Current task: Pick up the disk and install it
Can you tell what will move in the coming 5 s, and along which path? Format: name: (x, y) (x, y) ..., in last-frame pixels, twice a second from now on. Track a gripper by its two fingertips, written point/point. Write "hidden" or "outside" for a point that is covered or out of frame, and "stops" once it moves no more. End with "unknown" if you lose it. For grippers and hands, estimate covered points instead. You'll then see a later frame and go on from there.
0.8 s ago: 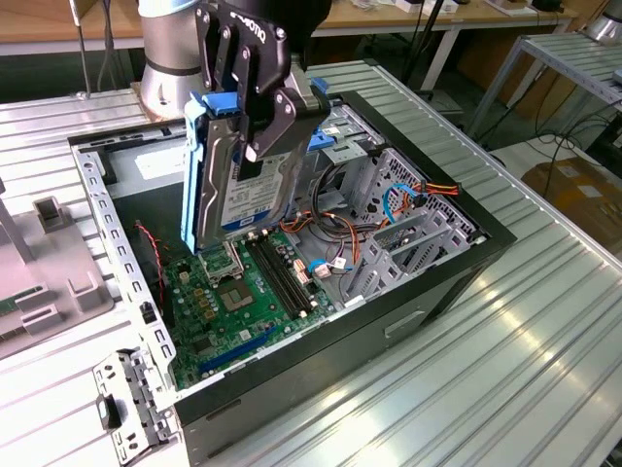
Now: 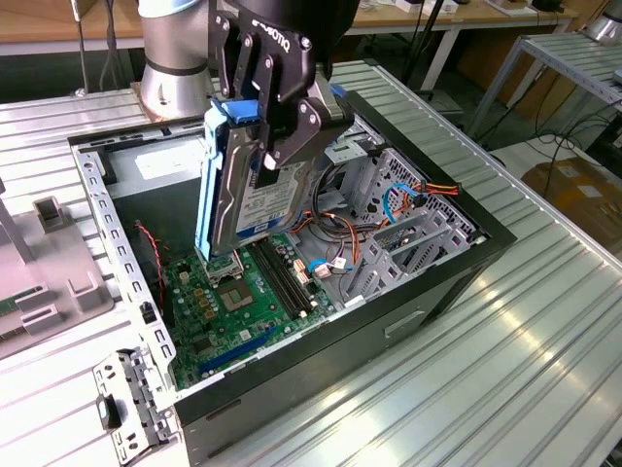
hard disk in blue caddy: (263, 173) (272, 177) (281, 180) (290, 184) (299, 187) (308, 191) (316, 194) (325, 197) (335, 201) (344, 205) (353, 207)
gripper: (250, 161)/(267, 183) (258, 165)/(275, 186) (267, 168)/(285, 190) (276, 171)/(294, 193) (284, 173)/(302, 196) (293, 176)/(311, 199) (301, 179)/(319, 201) (308, 182)/(327, 204) (318, 185)/(337, 208) (326, 188)/(346, 211) (335, 191)/(355, 214)

